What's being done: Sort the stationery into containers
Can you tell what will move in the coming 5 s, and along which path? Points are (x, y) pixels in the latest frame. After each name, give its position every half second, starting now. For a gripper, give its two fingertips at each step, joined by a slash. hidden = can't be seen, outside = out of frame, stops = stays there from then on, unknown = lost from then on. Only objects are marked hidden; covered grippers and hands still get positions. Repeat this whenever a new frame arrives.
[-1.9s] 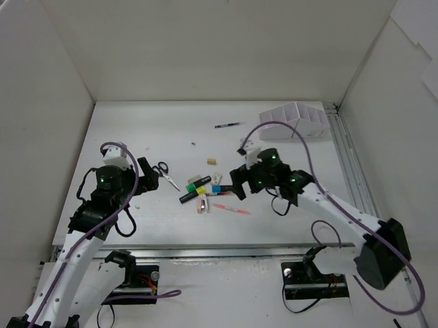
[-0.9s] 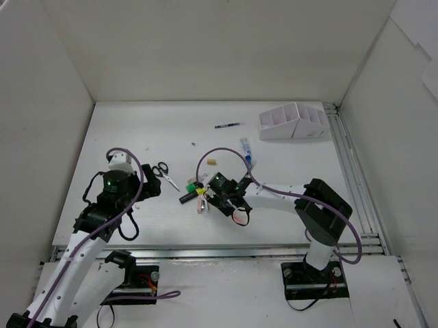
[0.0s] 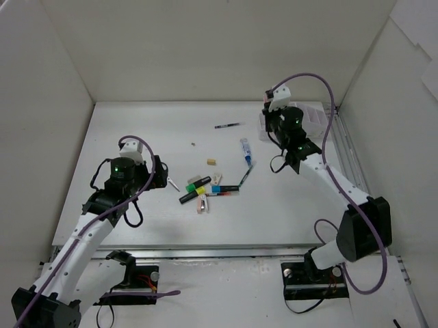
orange highlighter pen: (266, 108) (279, 96) hidden hidden hidden (285, 113) (285, 113) hidden hidden hidden hidden
robot's left gripper: (142, 176)/(166, 173) (148, 169)/(171, 168) (153, 168)/(176, 169) (152, 167)/(175, 167) (147, 171)/(171, 168) (146, 181)/(170, 178) (144, 183)/(168, 179) (146, 180)/(169, 177) (152, 172)/(175, 170) (160, 157)/(182, 159) (174, 125)/(193, 135)
robot's right gripper: (266, 110)/(267, 110) (283, 91)/(284, 91) (289, 95)/(289, 95) (277, 103)/(295, 100) (244, 136)/(267, 139) (241, 170)/(259, 173) (250, 173)/(251, 173) (268, 146)/(268, 146) (289, 84)/(289, 84) (294, 94)/(295, 94) (282, 91)/(304, 92)

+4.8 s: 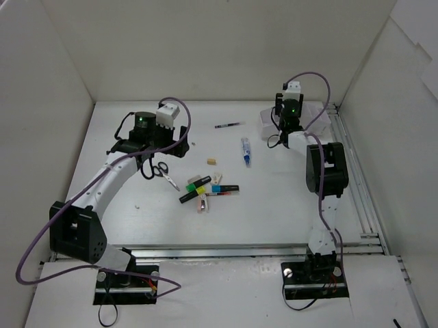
dark purple gel pen: (228, 125) (228, 125) (228, 125) (228, 125) (228, 125) (228, 125) (229, 128) (232, 136) (235, 143) stops
clear glue bottle with blue cap: (246, 152) (246, 152) (246, 152) (246, 152) (246, 152) (246, 152) (246, 152) (242, 153) (234, 156) (225, 159) (220, 160)
robot's left gripper: (168, 141)/(189, 148) (176, 128)/(194, 140) (200, 99)/(210, 116) (207, 120)/(219, 132) (167, 125)/(186, 127) (165, 136)/(184, 136) (159, 137)/(179, 137) (156, 143)/(177, 143) (153, 147)/(174, 147) (154, 148)/(175, 148) (149, 149)/(170, 148)
robot's right gripper: (285, 103)/(295, 103) (285, 84)/(310, 87) (277, 128)/(302, 132) (268, 125)/(291, 130) (224, 120)/(241, 112) (215, 115)/(232, 112) (216, 112)/(229, 118) (221, 130)/(237, 136) (226, 132)/(245, 138) (234, 130)/(250, 142) (245, 143)/(253, 149)

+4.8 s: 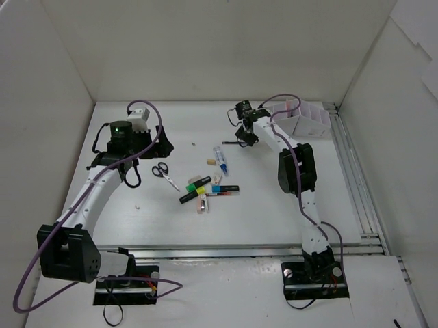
dark purple gel pen: (235, 143) (235, 141) (235, 142) (235, 145) (234, 154) (232, 159) (232, 161) (232, 161) hidden hidden hidden
robot's left gripper: (152, 148)/(173, 147) (144, 145)/(166, 144) (138, 144)/(159, 141) (134, 143)/(154, 139) (133, 144)/(153, 140) (133, 144)/(154, 141) (133, 145)/(155, 142) (131, 146)/(153, 143) stops
robot's right gripper: (242, 139)/(246, 143) (247, 143)/(256, 149) (240, 128)/(248, 135) (233, 134)/(241, 140) (232, 150)/(242, 153) (235, 159)/(248, 157) (234, 165)/(244, 158) (238, 169)/(243, 166) (243, 166)/(244, 165) (293, 106)/(293, 105) (303, 104)/(303, 103)

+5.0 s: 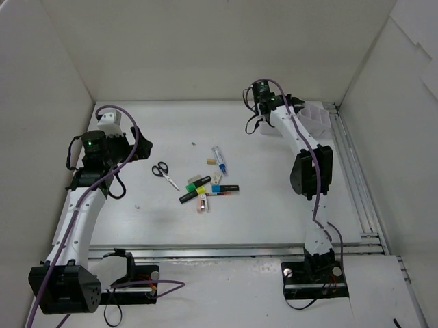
red gel pen: (220, 194) (220, 194) (220, 194) (220, 194) (220, 194) (220, 194) (220, 194) hidden hidden (220, 204) (221, 205)
pink mini stapler: (203, 204) (203, 204) (203, 204) (203, 204) (203, 204) (203, 204) (203, 204) (203, 204) (203, 206) (203, 214) (203, 215)
robot's left gripper: (129, 147)/(152, 144) (130, 148)/(152, 145) (130, 149)/(152, 146) (130, 149)/(152, 146) (129, 150)/(151, 147) (134, 167)/(156, 163) stops
robot's right gripper: (302, 105)/(302, 103) (311, 108)/(311, 106) (301, 112)/(300, 109) (291, 112)/(287, 92) (236, 133)/(261, 124) (213, 195)/(234, 202) (215, 191)/(235, 201) (217, 189)/(236, 198) (225, 196)/(235, 201) (237, 196)/(242, 199) (221, 201)/(236, 207)

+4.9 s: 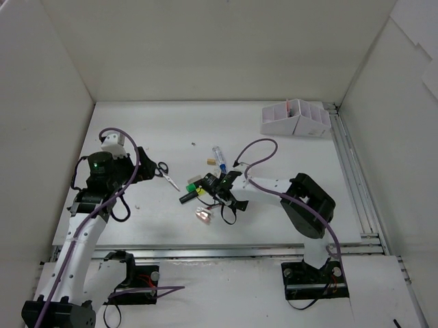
red gel pen: (220, 204) (223, 207) (240, 206) (262, 170) hidden hidden hidden (289, 113) stops
robot's left gripper: (132, 168)/(155, 164) (136, 166)/(158, 162) (134, 165)/(156, 162) (144, 167)/(165, 165) (149, 158)/(170, 159) (150, 160)/(170, 161) (152, 158)/(172, 159) (151, 157)/(172, 158) (157, 166)/(179, 168) (161, 196)/(182, 196) (160, 196)/(182, 196)
robot's right gripper: (225, 198)/(240, 204) (225, 202)/(232, 205) (247, 198)/(248, 199) (274, 151)/(275, 152) (299, 92)/(300, 92) (298, 83)/(299, 83) (291, 99)/(292, 99) (287, 90)/(301, 92) (256, 99)/(279, 91) (220, 180)/(231, 162) (217, 194)/(226, 179)

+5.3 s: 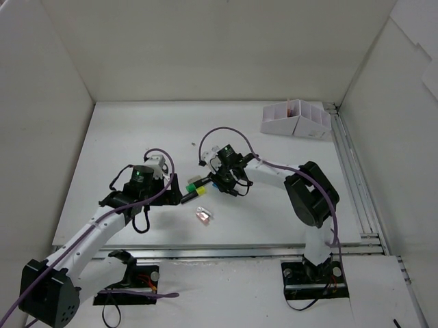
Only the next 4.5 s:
blue-capped black highlighter: (225, 189) (242, 151) (298, 107) (307, 98) (306, 112) (303, 116) hidden (303, 116) stops
yellow-capped black highlighter: (192, 195) (192, 195) (192, 195) (192, 195) (192, 195) (192, 195) (192, 195) (194, 193) (200, 182) (205, 173)
robot's left gripper: (160, 196)/(182, 196) (162, 193)/(184, 195) (166, 184)/(187, 188) (163, 178)/(185, 181) (162, 178)/(185, 180) (156, 178)/(179, 178) (173, 198)/(192, 202) (186, 192)/(197, 197) (195, 200)/(199, 202) (204, 176)/(208, 178)
robot's right gripper: (221, 190)/(222, 187) (238, 151)/(242, 148) (307, 103)/(311, 102) (304, 95)/(308, 94) (298, 101)/(311, 100) (269, 103)/(291, 99) (255, 153)/(276, 151) (260, 157)/(283, 155) (260, 161)/(282, 158) (221, 170)/(237, 169)

